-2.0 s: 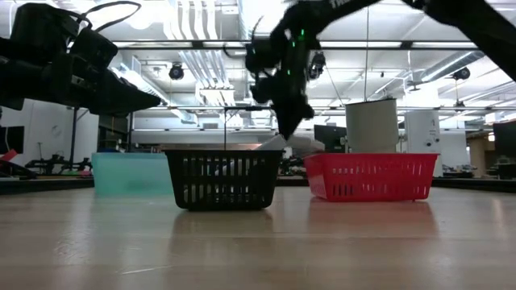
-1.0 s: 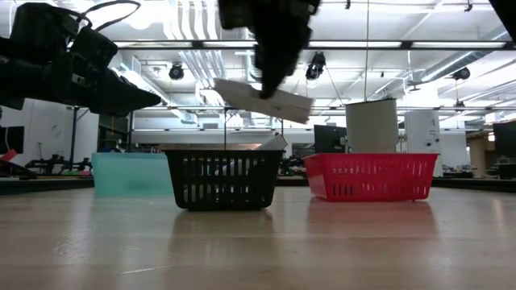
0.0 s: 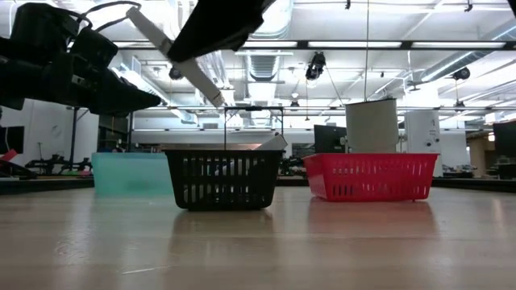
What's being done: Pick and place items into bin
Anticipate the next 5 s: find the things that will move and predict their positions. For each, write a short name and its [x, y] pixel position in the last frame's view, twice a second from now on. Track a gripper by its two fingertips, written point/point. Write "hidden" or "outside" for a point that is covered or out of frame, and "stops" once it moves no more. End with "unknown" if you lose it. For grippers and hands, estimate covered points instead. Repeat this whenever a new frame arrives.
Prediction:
white labelled cardboard box: [175, 56] [217, 22] [240, 13] [244, 16] [244, 15] [246, 16] [242, 23] [241, 33] [232, 70] [218, 102] [212, 106]
robot's left gripper: [160, 102]/[160, 102] [111, 29]/[111, 29] [186, 9]/[162, 7] [239, 14]/[210, 11] outside [251, 6]/[223, 4] [236, 7]/[232, 7] [226, 32]/[223, 31] [228, 81]/[227, 80] [215, 100]/[216, 99] [210, 110]/[212, 109]
robot's right gripper: [177, 60]/[177, 60] outside outside outside outside outside outside [292, 26]/[275, 37] [297, 50]/[289, 55] [292, 7]/[292, 8] [300, 6]/[301, 7]

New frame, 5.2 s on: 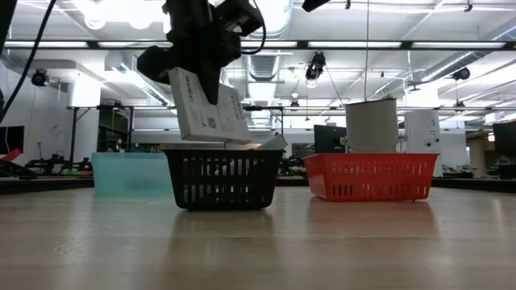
white labelled cardboard box: [210, 109] [210, 118] [203, 116] [201, 131] [203, 146] [220, 163] stops
robot's left gripper: [207, 105]/[209, 104] [208, 114]/[210, 113] [201, 116]/[203, 116] [200, 129]/[207, 126] [196, 131]/[218, 123] [220, 114]/[246, 92] [263, 61]/[268, 48] [208, 23]/[207, 22] [137, 15]/[137, 15] [120, 32]/[120, 32] [121, 41]/[121, 41]
robot's right gripper: [304, 10]/[305, 11] [307, 13]/[308, 14] [308, 14]/[309, 15] [308, 15]/[309, 16] [308, 15]/[309, 16] [308, 15]/[309, 16] [311, 4]/[312, 6] outside [325, 36]/[325, 39] [349, 46]/[348, 47] [372, 47]/[372, 47]

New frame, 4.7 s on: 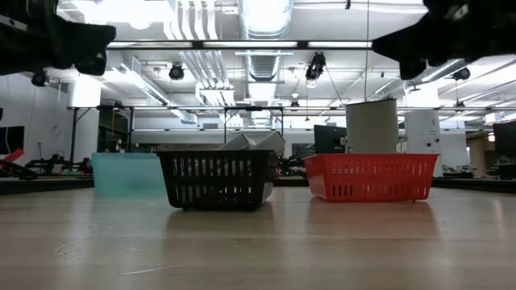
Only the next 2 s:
robot's left gripper: [119, 43]/[119, 43] [121, 45]/[121, 45] [119, 57]/[119, 57] [118, 68]/[118, 68] [118, 68]/[118, 68]
robot's right gripper: [368, 46]/[367, 46] [372, 60]/[372, 60] [395, 63]/[395, 63] [402, 71]/[402, 71] [402, 71]/[402, 71]

